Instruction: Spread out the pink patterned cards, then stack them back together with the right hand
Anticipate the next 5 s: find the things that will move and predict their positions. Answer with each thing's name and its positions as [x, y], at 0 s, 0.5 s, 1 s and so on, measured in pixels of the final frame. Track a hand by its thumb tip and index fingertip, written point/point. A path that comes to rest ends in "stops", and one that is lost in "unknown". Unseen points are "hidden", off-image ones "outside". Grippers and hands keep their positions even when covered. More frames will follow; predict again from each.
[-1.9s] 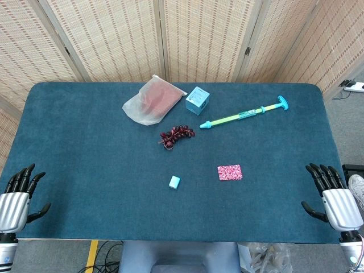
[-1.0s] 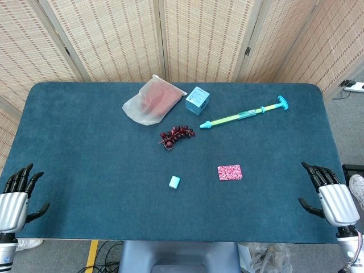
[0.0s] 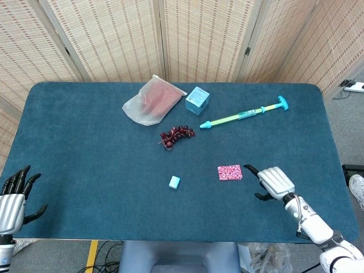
pink patterned card: [230, 172] [230, 172] [230, 172] [230, 175] [234, 188] [235, 191] stops
pink patterned card: [230, 173] [230, 173] [230, 173] [230, 173] [230, 173] [230, 173] [233, 173] [243, 173] [249, 173] [250, 173] [257, 171]
right robot hand: [255, 195]/[244, 165] [248, 194]/[237, 169] [243, 192]/[232, 171] [242, 194]/[230, 175] [246, 207]/[233, 187] [245, 201]/[233, 181] [245, 197]/[234, 177] [256, 195]/[246, 175] [259, 195]/[249, 175] [255, 195]/[245, 175] [262, 192]/[252, 172]

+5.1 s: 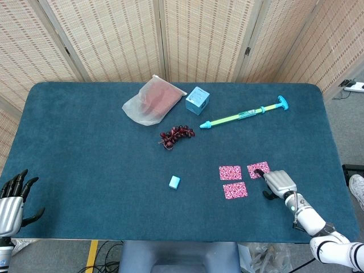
pink patterned card: [230, 173] [230, 173] [230, 173] [230, 173] [230, 173] [230, 173] [230, 173] [231, 172] [229, 184] [235, 192] [235, 192]
right robot hand: [263, 192]/[254, 172] [247, 201]/[237, 179] [243, 200]/[233, 181] [241, 192]/[233, 173] [236, 184]/[229, 166] [235, 182]/[229, 164] [235, 181]/[229, 164] [235, 180]/[230, 164] [235, 192]/[228, 176] [241, 198]/[233, 183] [241, 198]/[233, 183]

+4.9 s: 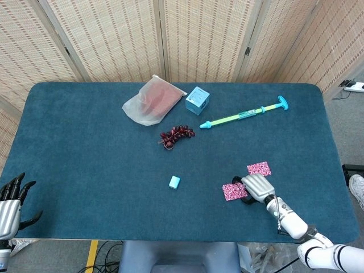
pink patterned card: [259, 170] [259, 170] [259, 170] [259, 170] [259, 170] [259, 170] [259, 170] [258, 170] [248, 182] [239, 191] [237, 193]
right robot hand: [241, 198]/[233, 183] [242, 198]/[233, 183] [243, 197]/[234, 179] [251, 190]/[242, 171] [264, 181]/[257, 161] [262, 178]/[256, 161] [262, 178]/[257, 162] [262, 178]/[257, 162] [252, 189]/[247, 173] [243, 198]/[237, 182] [242, 199]/[235, 183]

